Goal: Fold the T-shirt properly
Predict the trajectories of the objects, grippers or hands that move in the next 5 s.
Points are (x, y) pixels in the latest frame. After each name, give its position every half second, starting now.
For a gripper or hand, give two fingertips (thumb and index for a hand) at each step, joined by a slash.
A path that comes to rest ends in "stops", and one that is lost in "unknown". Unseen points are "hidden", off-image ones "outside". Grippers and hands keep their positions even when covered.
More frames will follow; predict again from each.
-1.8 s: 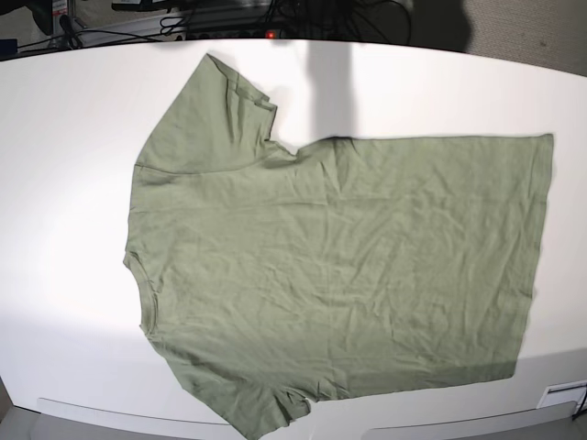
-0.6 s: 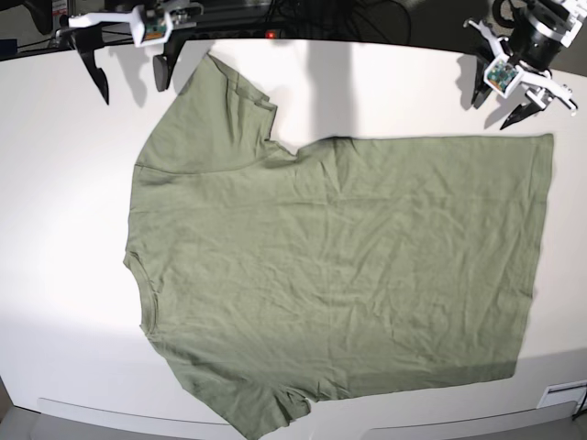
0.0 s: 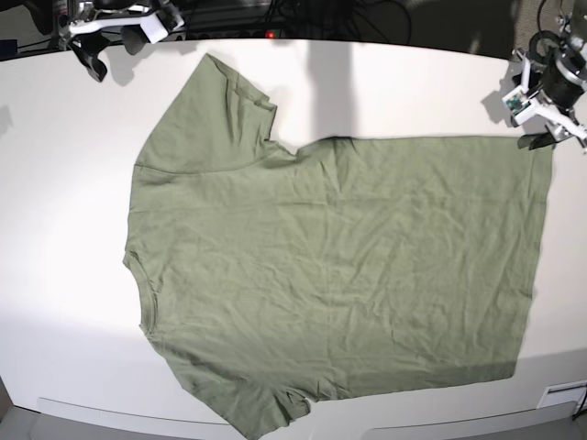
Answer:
robot's left gripper: (527, 145)/(513, 124) (525, 145)/(518, 124) (538, 134)/(534, 116) (525, 120)/(525, 119) (524, 120)/(524, 119) (524, 120)/(524, 119) (524, 120)/(524, 119) (524, 120)/(524, 119) (526, 121)/(526, 120) (528, 135)/(528, 134) (531, 163)/(531, 162)
robot's right gripper: (137, 47)/(107, 74) (149, 44)/(119, 71) (204, 51)/(174, 80) (256, 76)/(221, 104) (230, 54)/(201, 82) (220, 54)/(215, 59) (207, 64)/(207, 65) (213, 66)/(213, 67) (216, 79)/(215, 80) (219, 120)/(218, 121) (188, 192)/(187, 193)

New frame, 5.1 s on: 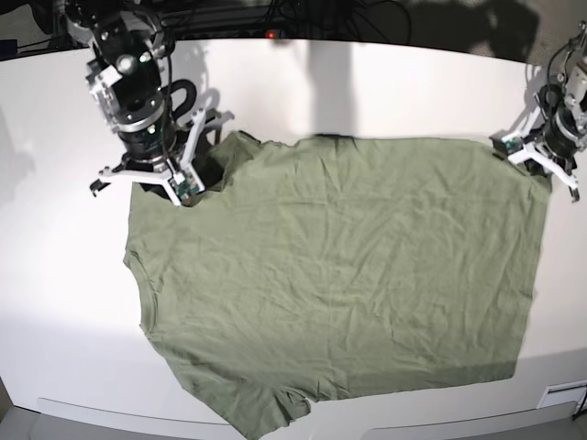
green T-shirt: (329, 269) (328, 280) (328, 290) (328, 297) stops
robot's left gripper: (533, 175)/(533, 174) (534, 213)/(534, 212) (516, 246)/(516, 245) (532, 250)/(531, 249) (529, 251)/(528, 251) (538, 261)/(524, 247) (527, 265)/(510, 251) (528, 263)/(512, 249) stops
robot's right gripper: (183, 200)/(182, 201) (168, 227)/(167, 228) (179, 271)/(178, 272) (182, 293)/(181, 294) (188, 290)/(187, 291) (188, 290)/(188, 291) (188, 285)/(187, 286) (216, 270)/(196, 286) (205, 262)/(184, 271) (224, 247)/(203, 258) (228, 257)/(207, 264)

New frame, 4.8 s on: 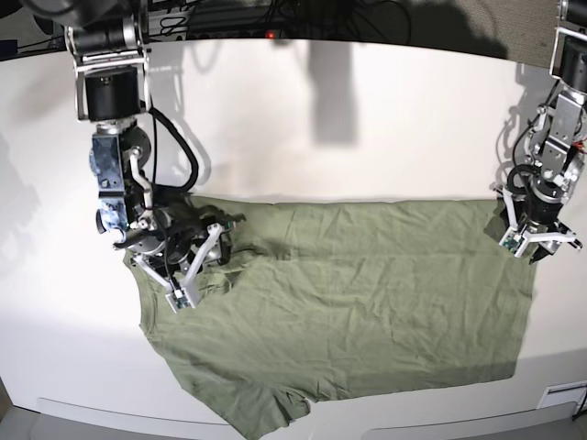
green T-shirt: (328, 297) (328, 297) (328, 297) (328, 297) (328, 297) (328, 295) (331, 280) (333, 260) (334, 232) (340, 209) (338, 195)
robot's left gripper: (528, 260)/(511, 247) (528, 260)/(511, 247) (528, 260)/(511, 247) (524, 265)/(504, 257) (492, 238)/(473, 231) (479, 223)/(460, 218) (493, 204)/(474, 199) (495, 165)/(476, 157) (502, 130)/(482, 126) (499, 97)/(478, 92) (499, 83)/(478, 77)
robot's right gripper: (228, 263)/(207, 271) (230, 277)/(209, 284) (266, 308)/(244, 315) (245, 321)/(222, 330) (230, 246)/(209, 255) (227, 224)/(206, 234) (234, 193)/(213, 203) (223, 148)/(201, 160) (196, 118)/(174, 129) (197, 87)/(174, 99) (199, 58)/(176, 70)

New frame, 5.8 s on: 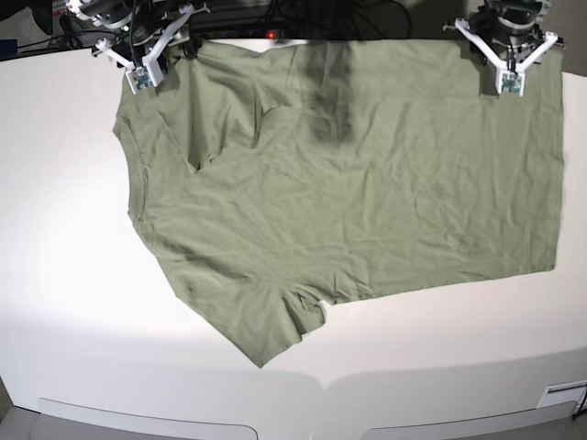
robot's left gripper: (489, 54)/(468, 48) (488, 63)/(467, 58) (485, 86)/(464, 79) (496, 79)/(476, 70) (509, 93)/(488, 83) (515, 124)/(493, 115) (554, 127)/(533, 120) (555, 128)/(516, 115) (552, 139)/(513, 126) (554, 197)/(512, 185) (499, 276)/(455, 256)
robot's right gripper: (197, 38)/(174, 50) (197, 38)/(174, 51) (197, 31)/(174, 43) (197, 31)/(174, 43) (198, 36)/(174, 50) (200, 55)/(176, 69) (204, 67)/(179, 81) (212, 61)/(171, 85) (216, 75)/(173, 99) (206, 143)/(162, 167) (221, 189)/(175, 210)

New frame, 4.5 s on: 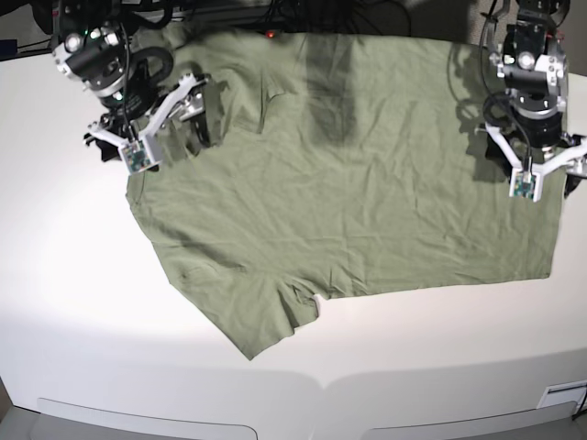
human hand: outside outside outside outside (0, 220)/(12, 272) (2, 196)/(18, 256) (0, 188)/(17, 245) (0, 186)/(9, 236) (0, 191)/(3, 239) outside outside
robot's left gripper: (554, 197)/(512, 185) (499, 276)/(455, 256) (518, 293)/(483, 280) (580, 308)/(551, 308) (533, 265)/(506, 259) (541, 259)/(514, 250) (555, 251)/(528, 248) (538, 246)/(512, 247) (537, 248)/(511, 250) (537, 248)/(511, 250) (523, 263)/(522, 263)
robot's right gripper: (206, 143)/(162, 167) (221, 189)/(175, 210) (225, 242)/(181, 261) (236, 265)/(197, 280) (241, 254)/(203, 271) (241, 252)/(204, 269) (241, 248)/(204, 265) (245, 249)/(208, 266) (245, 248)/(208, 266) (245, 248)/(208, 266) (246, 259)/(209, 276)

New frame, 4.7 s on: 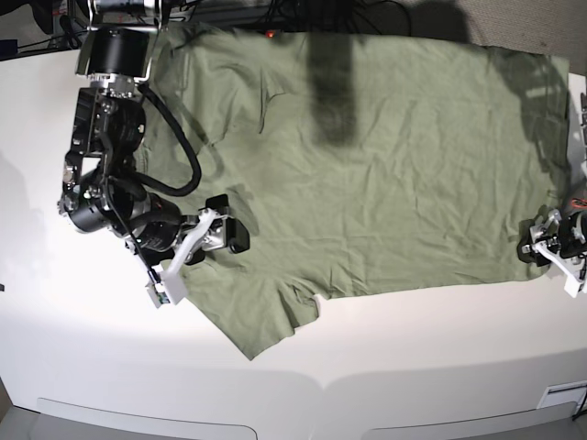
green T-shirt: (336, 167) (335, 168) (335, 169) (335, 170) (335, 170) (334, 170) (332, 174) (326, 187) (319, 202) (318, 213) (321, 214)
robot's left gripper: (532, 251)/(513, 254) (523, 263)/(522, 264) (523, 264)/(522, 264) (523, 266)/(522, 266) (523, 267)/(522, 268) (523, 267)/(522, 268) (518, 268)/(516, 269) (490, 297)/(488, 298) (493, 317)/(492, 317) (499, 325)/(498, 325) (519, 324)/(518, 324)
robot's right gripper: (245, 248)/(208, 266) (234, 284)/(194, 302) (207, 304)/(169, 312) (168, 259)/(134, 260) (190, 261)/(159, 261) (192, 257)/(176, 257) (183, 262)/(182, 262) (162, 298)/(161, 298) (119, 308)/(118, 308) (127, 324)/(126, 324) (129, 306)/(128, 306)

